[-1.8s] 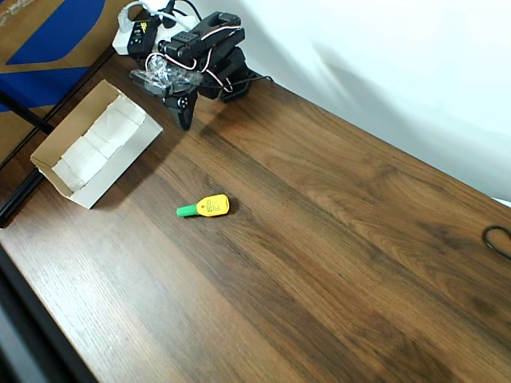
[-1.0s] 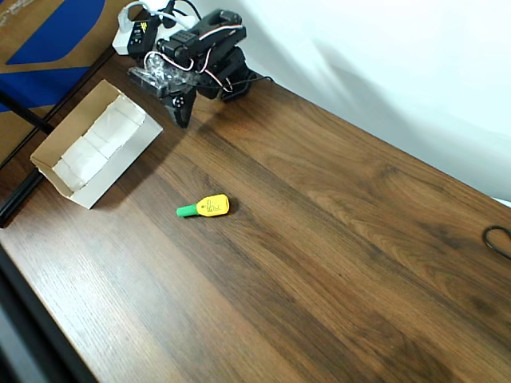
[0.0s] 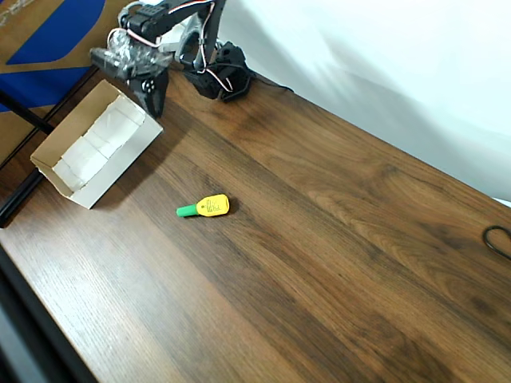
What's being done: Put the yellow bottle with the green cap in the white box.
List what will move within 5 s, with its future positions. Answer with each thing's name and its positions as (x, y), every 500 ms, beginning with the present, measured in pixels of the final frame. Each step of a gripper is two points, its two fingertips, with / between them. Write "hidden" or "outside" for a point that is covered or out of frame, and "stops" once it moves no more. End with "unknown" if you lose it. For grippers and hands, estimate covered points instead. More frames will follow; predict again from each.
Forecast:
yellow bottle with green cap: (205, 207) (205, 207) (205, 207) (205, 207) (205, 207) (205, 210) (205, 213) (205, 213) (208, 209) (199, 204) (150, 179)
gripper: (115, 128)/(115, 128) (141, 155)/(155, 157) (157, 181)/(176, 182) (171, 203)/(192, 203) (183, 222)/(204, 222) (176, 228)/(197, 228) (171, 243)/(193, 244) (172, 247)/(194, 248) (180, 247)/(196, 248) (178, 247)/(185, 247) (102, 206)/(108, 208)

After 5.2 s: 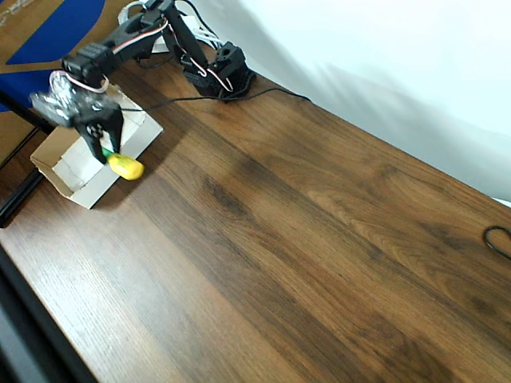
yellow bottle with green cap: (121, 164) (94, 138) (78, 111) (75, 104) (84, 114) (102, 135) stops
gripper: (67, 178)/(72, 181) (40, 138)/(42, 142) (24, 88)/(23, 92) (29, 91)/(28, 96) (39, 95)/(38, 100) (41, 99)/(40, 107) (46, 104)/(46, 104) (84, 113)/(84, 113) (96, 122)/(96, 122) (114, 133)/(114, 133) (150, 144)/(150, 144)

